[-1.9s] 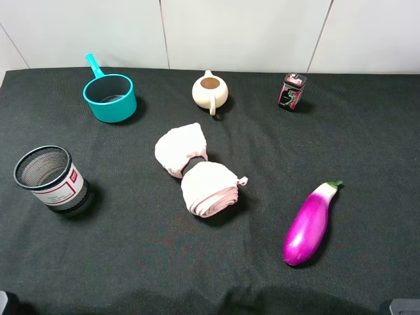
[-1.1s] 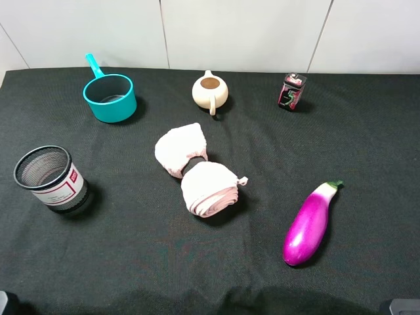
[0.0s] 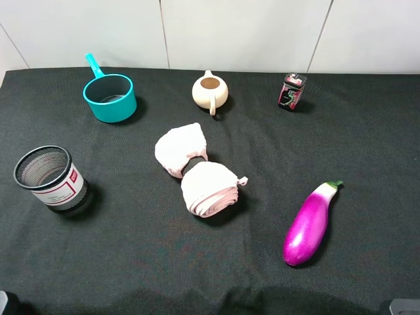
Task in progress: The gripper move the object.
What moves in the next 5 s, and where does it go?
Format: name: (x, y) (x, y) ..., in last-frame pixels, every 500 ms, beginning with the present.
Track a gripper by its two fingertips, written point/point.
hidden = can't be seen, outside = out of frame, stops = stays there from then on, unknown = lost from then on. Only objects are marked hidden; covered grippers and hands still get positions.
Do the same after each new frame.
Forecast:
black robot gripper: outside outside outside (308, 107)/(349, 100) (281, 115)/(325, 102) (239, 126)/(286, 105) (199, 139)/(250, 110) (187, 157)/(235, 133) (180, 169)/(226, 149) (175, 177)/(219, 159) (174, 183)/(217, 165)

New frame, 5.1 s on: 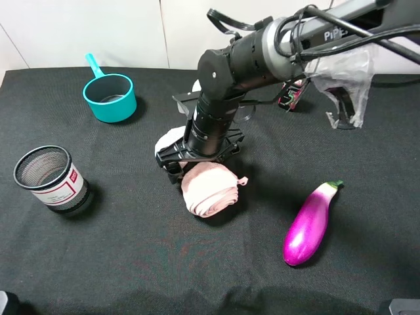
rolled pink towel: (197, 169) (197, 170) (200, 169) (208, 161) (228, 136) (248, 112) (284, 92) (331, 75) (372, 56) (370, 59) (353, 81)
black robot gripper: (174, 184)/(217, 165) (177, 185)/(214, 168) (184, 180)/(205, 170) (191, 172)/(212, 162) (210, 148)/(232, 138) (229, 125)/(253, 114) (262, 103)/(288, 95) (308, 83)/(334, 78) (346, 62)/(374, 60) (347, 64)/(372, 64) (334, 82)/(355, 84)

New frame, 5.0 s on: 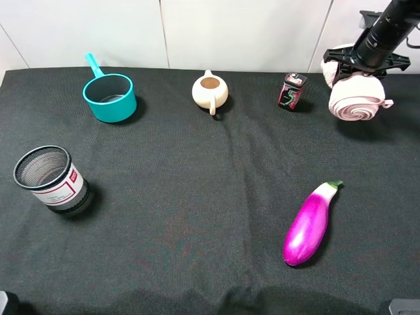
rolled pink towel: (351, 83) (344, 86) (343, 87) (339, 93) stops
black robot gripper: (333, 84)/(354, 85) (326, 87)/(346, 89) (324, 87)/(349, 89) (319, 86)/(359, 88) (325, 78)/(366, 81) (331, 66)/(376, 73) (345, 46)/(395, 52) (366, 35)/(410, 41) (395, 37)/(418, 46) outside outside

